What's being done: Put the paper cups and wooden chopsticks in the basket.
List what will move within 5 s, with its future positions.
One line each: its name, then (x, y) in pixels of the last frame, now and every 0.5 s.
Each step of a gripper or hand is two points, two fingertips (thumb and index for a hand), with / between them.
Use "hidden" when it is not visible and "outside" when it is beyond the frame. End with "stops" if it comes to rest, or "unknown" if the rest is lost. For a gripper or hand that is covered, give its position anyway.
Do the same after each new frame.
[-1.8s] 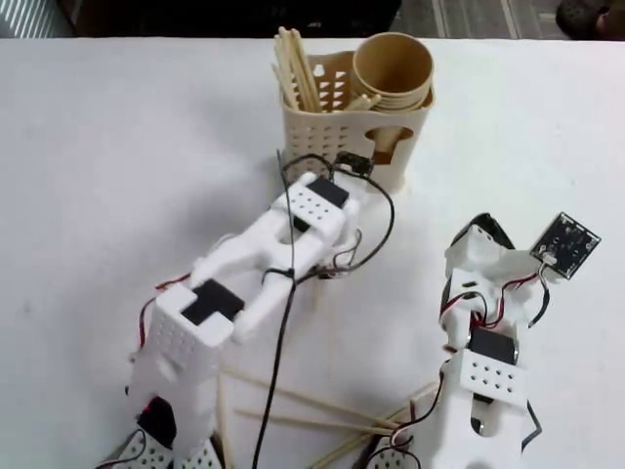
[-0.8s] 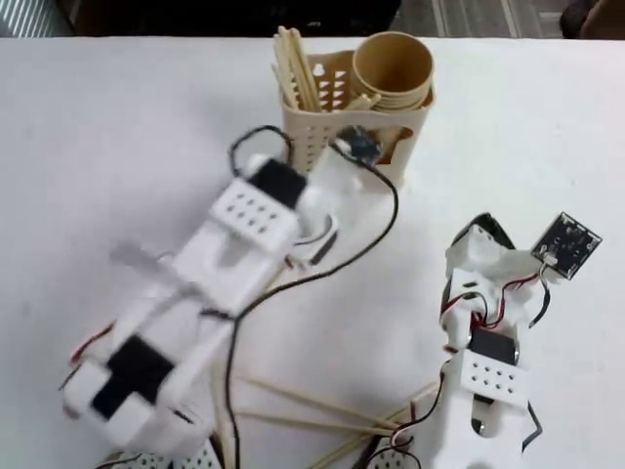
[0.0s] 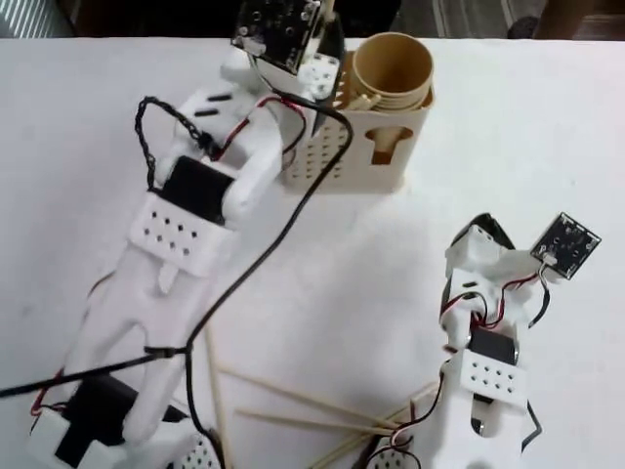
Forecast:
wooden chopstick: (316, 47) hidden (299, 79) stops
left gripper: (323, 14)/(334, 16) (313, 16)/(331, 16) (286, 76)/(329, 86) (278, 211)/(313, 226) (299, 310)/(322, 336) (309, 389)/(332, 420) (314, 395)/(335, 427) (320, 400)/(338, 433) (312, 393)/(328, 426) (301, 386)/(315, 420) (297, 382)/(309, 413)
right gripper: (479, 217)/(488, 214) (479, 217)/(488, 214) (481, 217)/(490, 214) (490, 219)/(498, 216) (503, 222)/(511, 220) (525, 225)/(534, 224) stops

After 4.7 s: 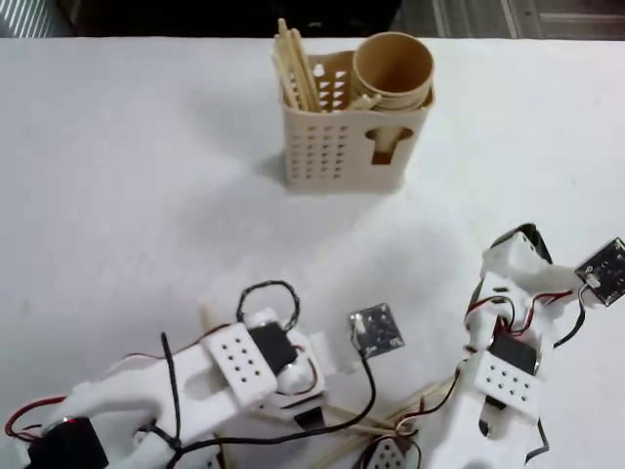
wooden chopstick: (309, 398) (307, 396) (303, 381) (308, 301) (344, 150) (345, 59) (340, 72) (335, 116) (332, 125) stops
left gripper: (298, 386)/(311, 420) (297, 380)/(308, 408) (297, 370)/(305, 386) (298, 305)/(304, 312) (315, 188)/(323, 194) (330, 66)/(340, 70) (310, 32)/(336, 39) (248, 48)/(290, 55) (101, 116)/(146, 111) (31, 202)/(77, 194) (28, 232)/(68, 220)
right gripper: (525, 225)/(534, 224) (525, 225)/(534, 224) (525, 225)/(534, 224) (525, 225)/(534, 224) (525, 225)/(534, 224) (525, 225)/(534, 224) (521, 224)/(530, 223) (519, 224)/(527, 222) (473, 201)/(484, 198) (343, 212)/(373, 205) (263, 267)/(293, 255)

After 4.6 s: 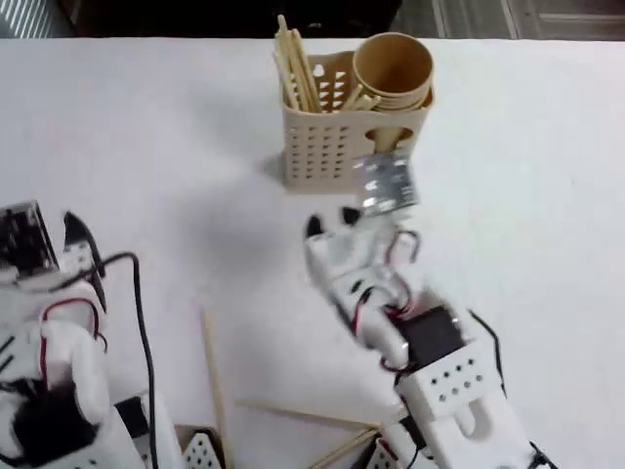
wooden chopstick: (217, 393) (217, 393) (217, 393) (216, 393) (217, 393) (232, 381) (252, 320) (313, 210) (370, 137) (386, 103) (392, 77)
left gripper: (21, 220)/(68, 211) (30, 235)/(68, 222) (41, 249)/(71, 234) (56, 258)/(82, 246) (63, 260)/(85, 248) (78, 264)/(94, 256) (109, 287)/(119, 284) (124, 308)/(134, 307) (127, 313)/(137, 312) stops
right gripper: (313, 216)/(348, 208) (250, 279)/(279, 266) (199, 331)/(224, 314) (197, 333)/(218, 320) (198, 329)/(208, 324) (203, 314)/(213, 309) (241, 256)/(251, 252) (324, 152)/(336, 150) (401, 87)/(413, 87) (424, 57)/(437, 57) (434, 32)/(447, 32)

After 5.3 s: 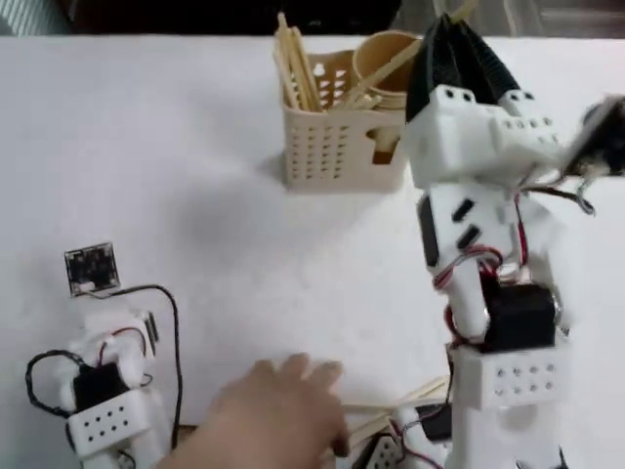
wooden chopstick: (395, 62) (385, 56) (375, 44) (362, 58) (345, 76) (328, 84) (314, 90) stops
wooden chopstick: (326, 406) (273, 303) (252, 261) stops
wooden chopstick: (359, 426) (353, 349) (351, 319) (351, 319) (351, 319) (351, 319) (351, 318) (351, 317) (351, 315) (349, 307) (347, 284)
wooden chopstick: (390, 421) (385, 362) (383, 338) (383, 338) (383, 338) (383, 338) (383, 337) (381, 334) (379, 330) (376, 321) (370, 299)
right gripper: (440, 18)/(453, 18) (433, 9)/(445, 9) (417, 2)/(430, 2) (394, 1)/(415, 0) (372, 78)/(397, 71) (351, 204)/(375, 190) (334, 306)/(357, 287) (336, 310)/(352, 295) (337, 315)/(347, 304) (339, 308)/(347, 299) (338, 282)/(347, 275)
human hand: (343, 449)/(337, 367) (302, 376)/(307, 316) outside outside outside outside outside outside outside outside outside

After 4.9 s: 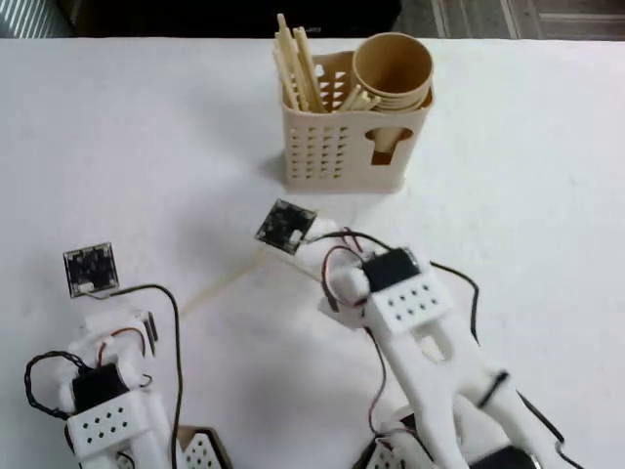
wooden chopstick: (347, 296) (350, 236) (337, 142) (358, 29) (350, 44) (330, 54) (320, 81) (318, 86) stops
wooden chopstick: (371, 311) (363, 253) (343, 161) (360, 41) (353, 49) hidden (347, 86) stops
left gripper: (127, 313)/(137, 312) (127, 313)/(137, 312) (127, 313)/(137, 312) (127, 313)/(137, 312) (127, 313)/(137, 312) (127, 313)/(137, 312) (127, 313)/(137, 312) (127, 313)/(137, 312) (133, 311)/(144, 311) (143, 309)/(155, 309) (103, 249)/(147, 252)
right gripper: (340, 297)/(349, 289) (331, 223)/(342, 216) (327, 148)/(345, 144) (350, 14)/(369, 12) (353, 0)/(371, 0) (333, 0)/(350, 0) (339, 17)/(381, 16) (357, 128)/(391, 126) (372, 216)/(393, 213) (384, 249)/(397, 248) (393, 254)/(403, 253)

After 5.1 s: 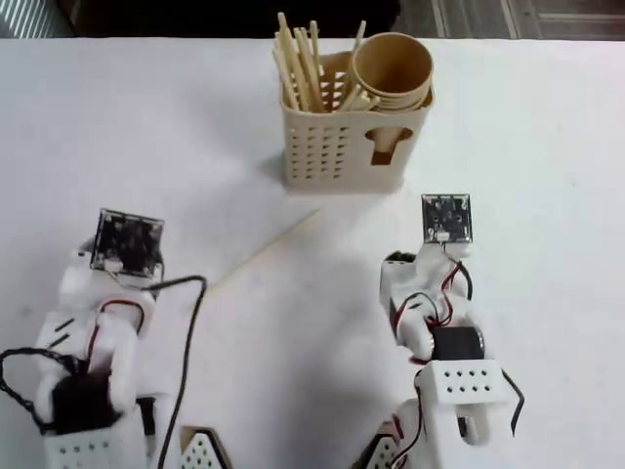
wooden chopstick: (252, 261) (252, 261) (252, 260) (252, 258) hidden hidden hidden hidden hidden (333, 119) (333, 119)
left gripper: (96, 237)/(154, 244) (190, 210)/(228, 233) (223, 224)/(247, 241) (255, 239)/(266, 249) (276, 180)/(285, 187) (294, 102)/(304, 107) (312, 25)/(323, 28) (325, 21)/(346, 26) (322, 34)/(351, 43) (260, 57)/(280, 64) (209, 135)/(220, 137)
right gripper: (393, 254)/(402, 253) (410, 247)/(420, 246) stops

